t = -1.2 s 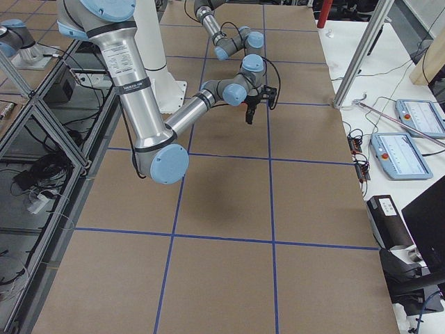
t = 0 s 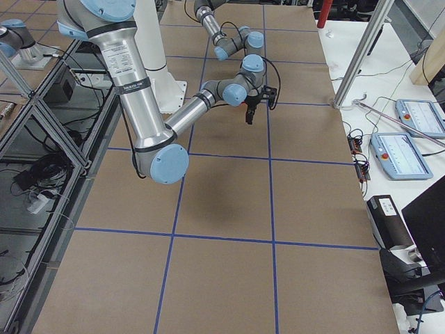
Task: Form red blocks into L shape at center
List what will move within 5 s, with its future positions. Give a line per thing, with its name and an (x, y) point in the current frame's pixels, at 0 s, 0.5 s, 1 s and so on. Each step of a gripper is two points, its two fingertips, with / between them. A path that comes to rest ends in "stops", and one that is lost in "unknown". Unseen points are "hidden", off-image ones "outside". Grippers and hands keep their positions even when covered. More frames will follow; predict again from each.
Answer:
robot's left gripper: (239, 90)/(254, 92) (240, 87)/(255, 89) (235, 71)/(250, 73) (230, 43)/(243, 47) (238, 13)/(246, 18) outside/(246, 0) outside outside outside outside outside
robot's right gripper: (254, 109)/(250, 123) (254, 109)/(250, 123) (254, 109)/(251, 123) (259, 109)/(255, 124) (267, 123)/(264, 140) (263, 161)/(264, 181) (260, 174)/(261, 195) stops

